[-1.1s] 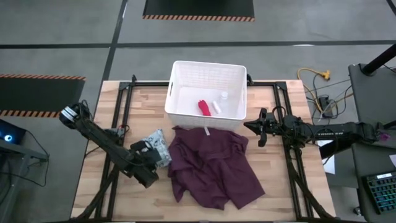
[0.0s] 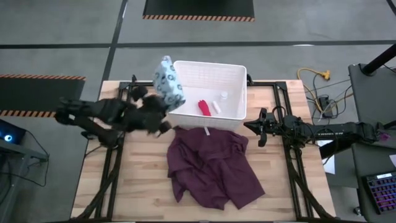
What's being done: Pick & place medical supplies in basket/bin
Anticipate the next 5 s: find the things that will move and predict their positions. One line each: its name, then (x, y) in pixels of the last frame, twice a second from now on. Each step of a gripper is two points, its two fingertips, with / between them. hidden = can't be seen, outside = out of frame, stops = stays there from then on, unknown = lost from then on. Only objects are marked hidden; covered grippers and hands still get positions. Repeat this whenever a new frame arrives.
light blue patterned pouch: (168, 85) (190, 91) (194, 103) stops
robot's left gripper: (165, 99)/(167, 103) (183, 95)/(185, 98) (181, 87)/(188, 100) (176, 112)/(176, 114) (158, 129)/(158, 129) (155, 131)/(155, 131) (155, 131)/(155, 131) (157, 132)/(157, 132) (159, 134)/(159, 134) stops

